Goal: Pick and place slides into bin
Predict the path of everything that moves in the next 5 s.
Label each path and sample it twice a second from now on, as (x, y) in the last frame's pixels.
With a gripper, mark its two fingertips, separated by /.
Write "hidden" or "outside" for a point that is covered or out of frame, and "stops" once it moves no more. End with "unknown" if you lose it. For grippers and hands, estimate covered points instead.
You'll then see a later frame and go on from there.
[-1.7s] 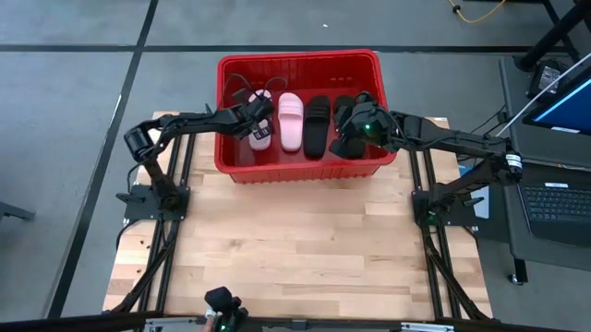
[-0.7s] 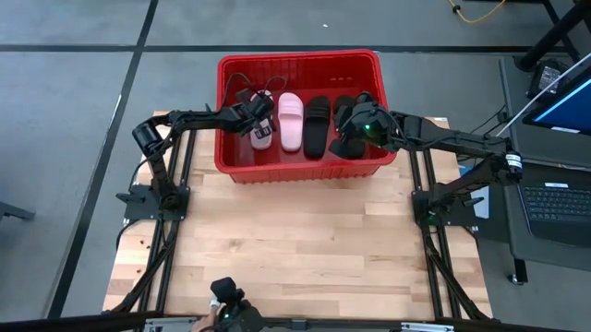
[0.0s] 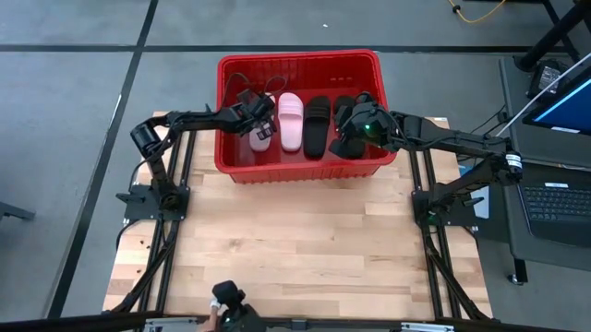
robot's left gripper: (260, 107)/(262, 113) (261, 98)/(264, 104) (257, 104)/(258, 106) (247, 133)/(247, 133) (236, 157)/(236, 157) (212, 156)/(212, 156) (226, 178)/(226, 178) (230, 185)/(230, 185) (231, 190)/(231, 190) (230, 190)/(230, 190) (230, 184)/(230, 184)
robot's right gripper: (332, 117)/(333, 117) (332, 117)/(332, 117) (322, 117)/(323, 117) (315, 122)/(315, 122) (309, 147)/(309, 147) (308, 153)/(308, 153) (308, 153)/(308, 153) (305, 167)/(305, 167) (306, 179)/(306, 179) stops

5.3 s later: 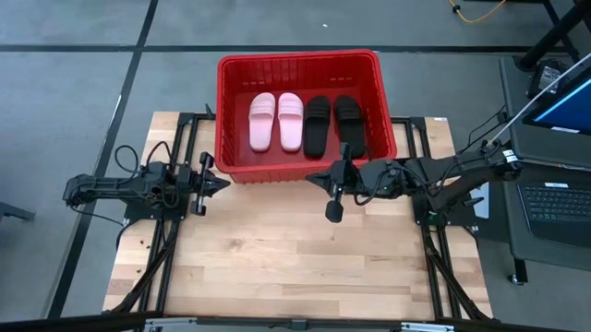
robot's right gripper: (305, 178)/(306, 178) (305, 179)/(306, 178) (305, 179)/(306, 177) (304, 182)/(304, 182) (330, 181)/(331, 180) (365, 187)/(365, 186) (365, 180)/(366, 177) (385, 196)/(383, 192) (376, 199)/(375, 196) stops

